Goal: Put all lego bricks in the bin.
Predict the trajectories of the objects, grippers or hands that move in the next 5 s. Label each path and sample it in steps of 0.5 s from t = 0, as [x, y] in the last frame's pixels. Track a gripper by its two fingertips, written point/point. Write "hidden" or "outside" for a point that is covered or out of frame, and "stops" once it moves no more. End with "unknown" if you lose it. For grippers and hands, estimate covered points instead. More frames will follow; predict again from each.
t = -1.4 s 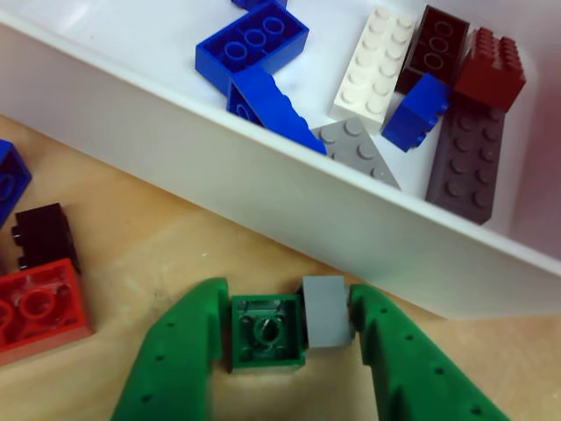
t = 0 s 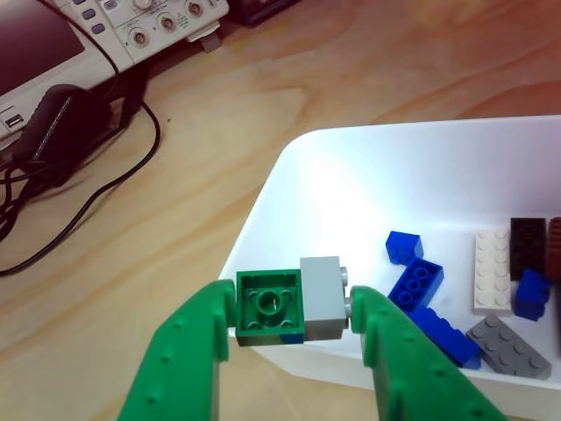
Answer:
green 2x2 brick: [270, 307] hidden hidden hidden hidden hidden hidden hidden hidden [559, 167] hidden
red 2x4 brick: hidden hidden [349, 94] [288, 224] [270, 283] [301, 263] [313, 265] [318, 269] hidden hidden hidden
gray 2x4 brick: hidden hidden [260, 75] [200, 196] [182, 228] [147, 215] [150, 312] hidden hidden [322, 242] [275, 184]
green 1x3 brick: hidden hidden [294, 170] [226, 296] [199, 353] [216, 370] hidden hidden hidden hidden [394, 349]
red 2x2 brick: hidden hidden [158, 31] [104, 140] [85, 163] [47, 148] [68, 267] hidden hidden [236, 219] [162, 140]
blue 2x2 brick: [292, 335] [286, 195] [281, 56] [230, 103] [224, 138] [193, 129] [184, 236] hidden hidden [328, 165] [297, 82]
black 1x2 brick: hidden hidden [352, 19] [300, 144] [278, 203] [244, 200] hidden hidden hidden [382, 207] [365, 147]
green gripper: [228, 282]/[357, 287] [178, 286]/[356, 287] [129, 290]/[356, 287] [110, 291]/[356, 286] [135, 288]/[356, 285] [230, 281]/[356, 285] [264, 281]/[357, 286] [278, 282]/[358, 286] [173, 291]/[357, 287] [97, 295]/[356, 286] [117, 289]/[356, 285]

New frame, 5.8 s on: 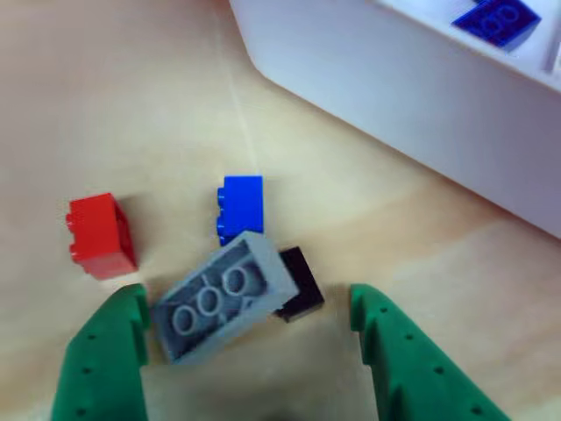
green 2x2 brick: hidden hidden hidden [474, 368] [327, 396] hidden hidden hidden hidden hidden hidden
gray 2x2 brick: hidden hidden hidden [505, 360] [366, 379] hidden hidden hidden hidden hidden hidden
red 2x4 brick: hidden hidden hidden [518, 197] [401, 175] hidden hidden hidden hidden hidden hidden
gray 2x4 brick: [224, 298] [285, 300] [318, 295] [282, 263] [181, 168] hidden hidden hidden hidden hidden hidden
green 1x3 brick: hidden hidden hidden hidden hidden [293, 234] [271, 274] [261, 337] [299, 304] [326, 279] hidden
red 2x2 brick: [102, 236] [97, 228] [103, 218] hidden hidden [97, 68] [89, 85] [112, 144] [116, 127] [136, 125] [199, 164]
blue 2x2 brick: [240, 213] [238, 203] [252, 252] [279, 419] hidden [208, 25] [212, 62] [226, 127] [230, 104] [248, 98] [306, 140]
black 1x2 brick: [294, 284] [316, 259] [331, 237] hidden hidden [287, 46] [287, 85] [293, 166] [300, 141] [319, 134] [373, 178]
green gripper: [139, 285]/[356, 285] [214, 283]/[358, 285] [277, 281]/[360, 286] [241, 284]/[359, 287] [136, 287]/[356, 286] [115, 290]/[355, 286] [135, 287]/[355, 285] [163, 283]/[355, 284] [240, 283]/[356, 285] [283, 283]/[356, 285] [228, 284]/[355, 286]

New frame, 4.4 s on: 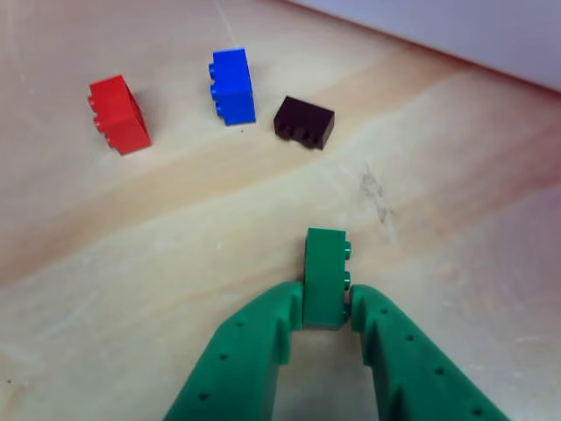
gray 2x4 brick: hidden hidden hidden hidden hidden hidden hidden [488, 163] [470, 11] hidden [558, 29]
red 2x2 brick: [119, 115] [182, 154] [246, 193] [293, 225] [275, 225] [258, 302] [330, 303] [394, 229] [501, 105] hidden [559, 145]
blue 2x2 brick: [232, 87] [291, 129] [349, 171] [399, 210] [412, 232] [418, 288] [469, 396] hidden [322, 263] [313, 180] [289, 289]
black 1x2 brick: [304, 123] [359, 166] [413, 209] [460, 254] [479, 303] [485, 379] hidden hidden [381, 296] [397, 238] [379, 345]
green gripper: [297, 282]/[356, 285] [242, 284]/[356, 286] [188, 286]/[355, 286] [146, 286]/[355, 286] [155, 282]/[356, 284] [220, 279]/[356, 284] [295, 284]/[361, 287] [234, 286]/[359, 287] [131, 289]/[355, 287] [153, 284]/[356, 286] [205, 280]/[355, 285]

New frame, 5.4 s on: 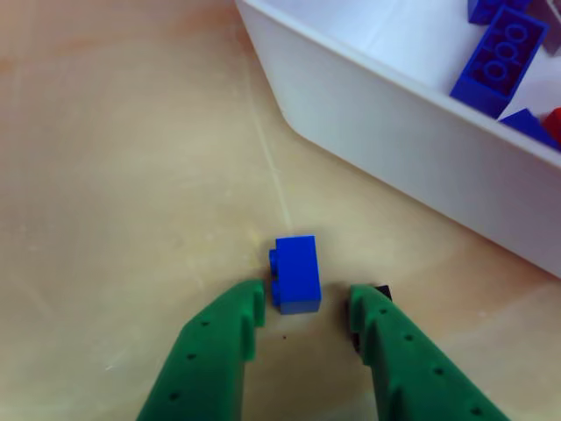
gray 2x2 brick: hidden hidden hidden hidden hidden [499, 381] [485, 301] hidden hidden hidden hidden
red 2x4 brick: hidden hidden hidden hidden hidden [522, 230] [486, 139] hidden hidden hidden hidden
gray 2x4 brick: [559, 13] [536, 15] [552, 0] [555, 0] [545, 70] [348, 215] [308, 156] hidden hidden hidden hidden
green 1x3 brick: hidden hidden hidden hidden hidden [448, 325] [418, 245] hidden [511, 64] [475, 55] [477, 82]
red 2x2 brick: [559, 129] [552, 130] [559, 82] [559, 89] [559, 175] [381, 298] [351, 239] hidden [428, 31] [388, 25] [388, 57]
blue 2x2 brick: [295, 275] [320, 279] [311, 254] [316, 289] [318, 304] [345, 297] [458, 266] hidden [551, 78] [538, 69] [542, 94]
black 1x2 brick: [373, 319] [375, 322] [441, 321] [455, 334] [515, 376] hidden [330, 336] [330, 78] [322, 230] [273, 244] [287, 277]
green gripper: [259, 281]/[355, 285] [327, 287]/[356, 285] [203, 282]/[356, 286] [255, 281]/[359, 285] [276, 282]/[359, 286] [246, 284]/[358, 287] [132, 288]/[355, 286] [151, 284]/[355, 285] [167, 282]/[355, 285] [184, 280]/[356, 284] [232, 280]/[356, 284]

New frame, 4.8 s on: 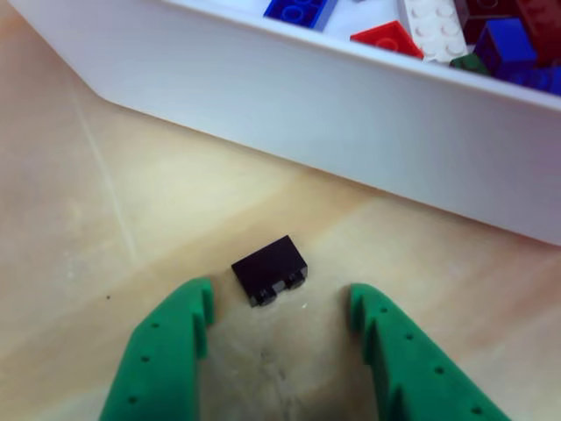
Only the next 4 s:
green 2x2 brick: hidden hidden hidden hidden hidden [319, 418] [439, 288] hidden hidden
gray 2x2 brick: hidden hidden hidden hidden hidden [358, 406] [468, 271] hidden hidden
red 2x4 brick: hidden hidden hidden hidden hidden [377, 236] [451, 141] hidden hidden
gray 2x4 brick: hidden [370, 0] [364, 0] [494, 43] [345, 139] [196, 235] [311, 178] hidden hidden
green 1x3 brick: [476, 75] [478, 93] [477, 84] hidden hidden [300, 343] [408, 234] hidden hidden
red 2x2 brick: [387, 49] [389, 68] [387, 58] [522, 125] hidden hidden [356, 239] hidden hidden
blue 2x2 brick: [539, 86] [545, 107] [542, 94] hidden hidden [334, 368] [439, 245] hidden hidden
black 1x2 brick: [270, 270] [313, 287] [317, 278] [318, 279] [317, 279] [316, 280] [472, 201] hidden hidden
green gripper: [206, 279]/[356, 284] [271, 281]/[356, 284] [278, 281]/[356, 285] [279, 282]/[356, 286] [278, 282]/[356, 286] [277, 282]/[357, 286] [209, 282]/[355, 287] [325, 289]/[355, 288] [318, 290]/[354, 289]

